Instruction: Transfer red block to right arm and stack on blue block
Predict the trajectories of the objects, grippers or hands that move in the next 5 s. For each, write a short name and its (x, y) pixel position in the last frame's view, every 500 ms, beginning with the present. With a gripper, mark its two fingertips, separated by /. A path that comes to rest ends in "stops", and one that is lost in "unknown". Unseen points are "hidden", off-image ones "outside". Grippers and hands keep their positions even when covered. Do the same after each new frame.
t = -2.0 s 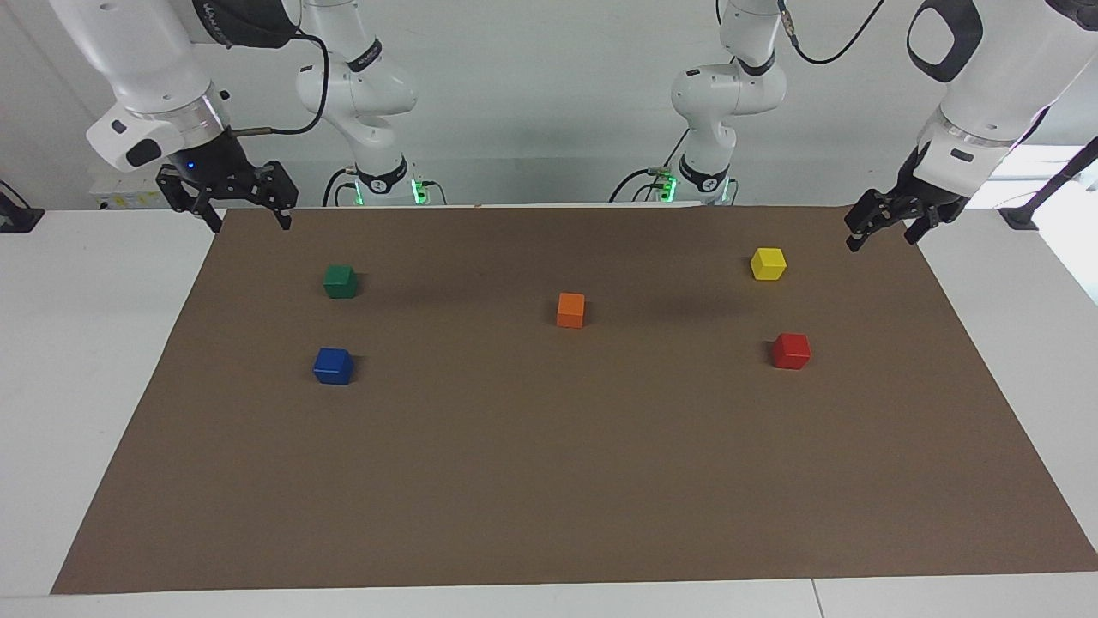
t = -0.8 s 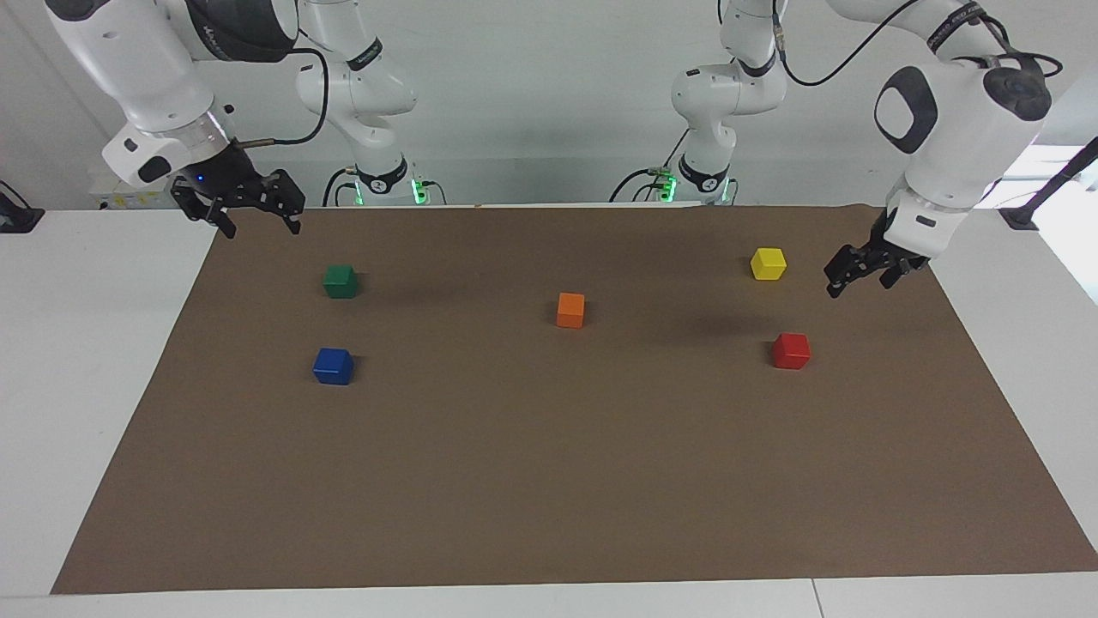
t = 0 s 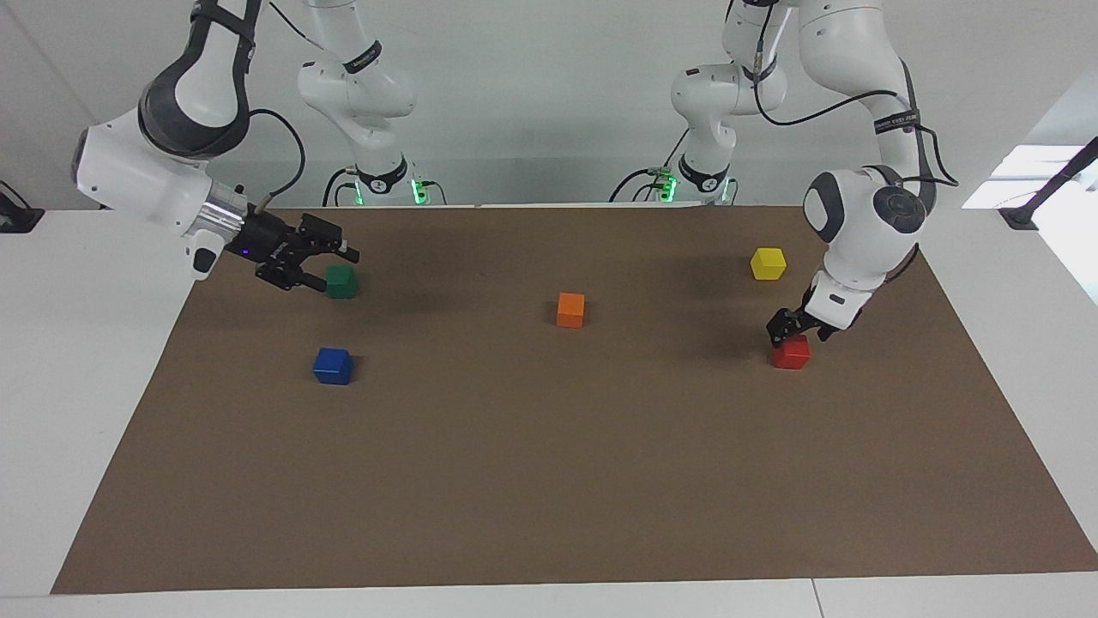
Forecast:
red block: (791, 350) (791, 350) (795, 349) (769, 305) (679, 239) (605, 219) (558, 213) (545, 216) (549, 218) (552, 221) (564, 229)
robot's left gripper: (777, 346)/(820, 338) (773, 351)/(815, 344) (781, 353)/(804, 347) (761, 311)/(778, 298) (673, 250)/(678, 229) (606, 236)/(602, 209) (561, 229)/(556, 202) (544, 236)/(537, 210) (549, 235)/(542, 209) (577, 241)/(563, 199) (711, 242)/(699, 203)
robot's right gripper: (329, 287)/(359, 260) (381, 286)/(391, 250) (423, 270)/(418, 231) (473, 259)/(450, 224) (521, 240)/(487, 207) (555, 219)/(514, 194) (562, 230)/(522, 207) (574, 234)/(535, 211) (573, 226)/(550, 212) (575, 230)/(552, 216) (583, 240)/(563, 223)

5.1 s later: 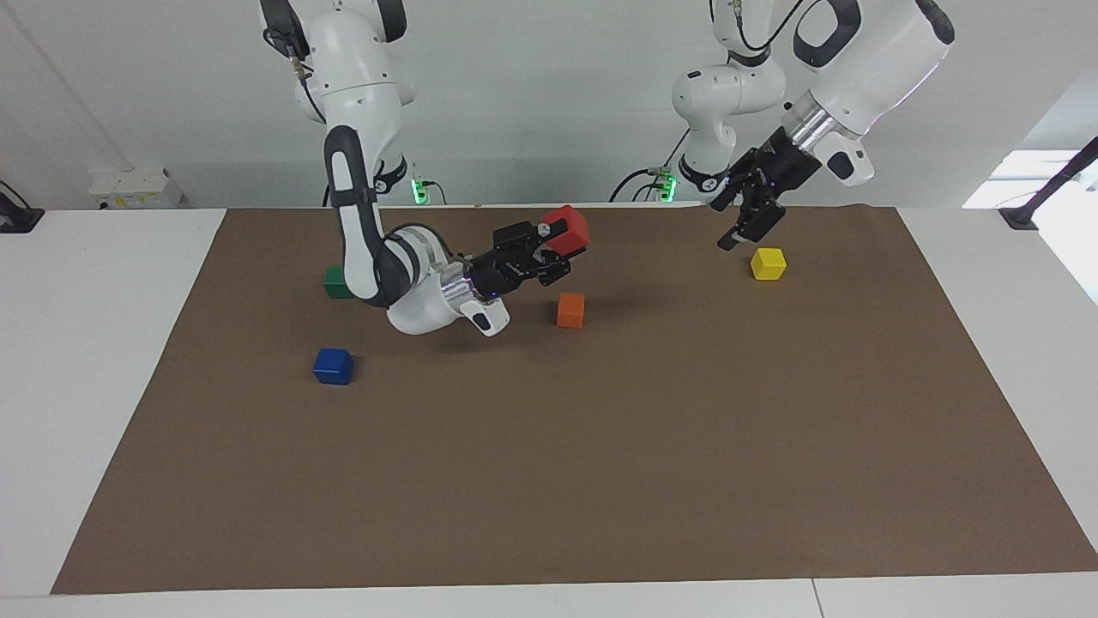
red block: (566, 230) (547, 216) (493, 205) (425, 226) (345, 259) (327, 308) (322, 331) (319, 352) stops
robot's left gripper: (722, 245)/(714, 209) (824, 260)/(845, 234) (854, 264)/(905, 251) (848, 273)/(901, 264) (850, 253)/(904, 243) (851, 248)/(907, 239) stops
robot's right gripper: (585, 241)/(567, 224) (563, 235)/(561, 210) (502, 230)/(514, 204) (414, 239)/(441, 222) (332, 268)/(366, 266) (313, 318)/(345, 321) (308, 344)/(338, 346) (304, 363)/(334, 365) (304, 368)/(334, 370) (309, 366)/(338, 366) (305, 365)/(344, 365)

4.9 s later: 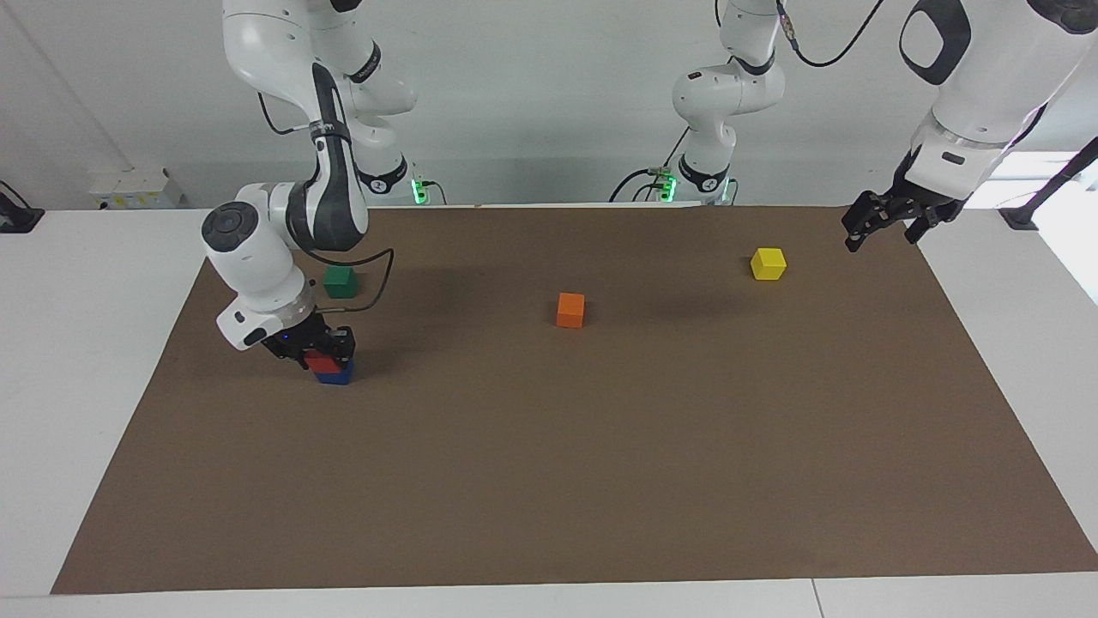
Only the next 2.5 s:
robot's right gripper: (308, 366)/(342, 366) (292, 357)/(343, 356) (264, 303)/(323, 298) (226, 223)/(289, 217) (205, 199)/(272, 196) (210, 224)/(275, 221)

